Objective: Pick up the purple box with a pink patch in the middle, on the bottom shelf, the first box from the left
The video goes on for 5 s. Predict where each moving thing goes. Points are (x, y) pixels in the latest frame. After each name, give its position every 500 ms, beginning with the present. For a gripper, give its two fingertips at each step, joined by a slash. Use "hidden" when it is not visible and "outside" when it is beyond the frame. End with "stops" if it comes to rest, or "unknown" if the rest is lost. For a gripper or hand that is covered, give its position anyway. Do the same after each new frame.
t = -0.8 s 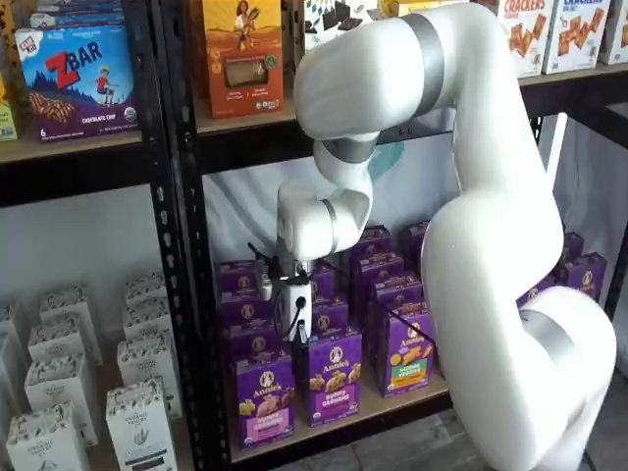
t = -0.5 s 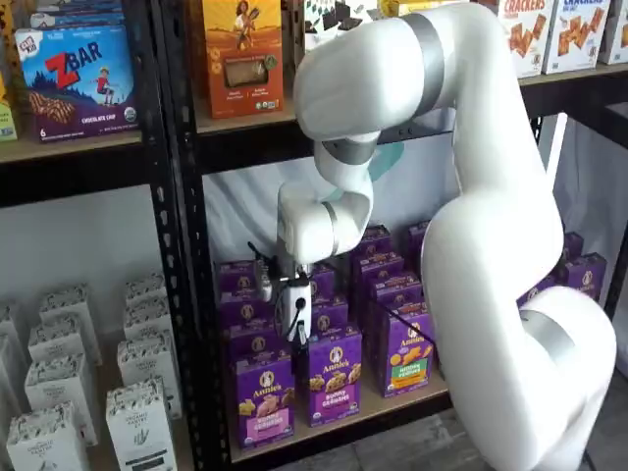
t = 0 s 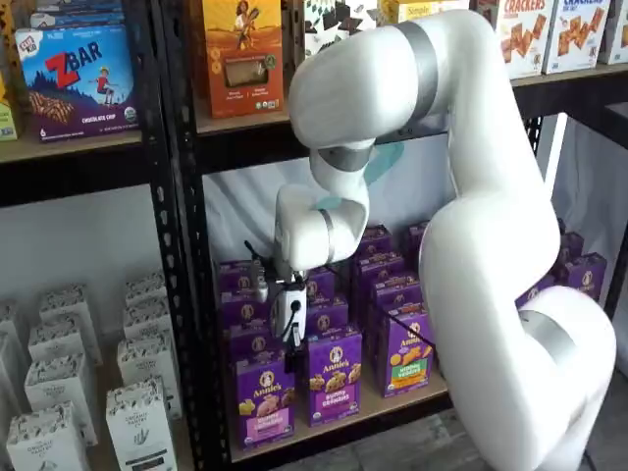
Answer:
white gripper with black fingers: (291, 371)/(283, 344) (286, 373)/(277, 346) (285, 383)/(276, 356) (284, 393)/(274, 366) (282, 400)/(273, 372) (281, 401)/(273, 375) (281, 399)/(274, 379) (281, 397)/(276, 383) (281, 396)/(276, 383) stops

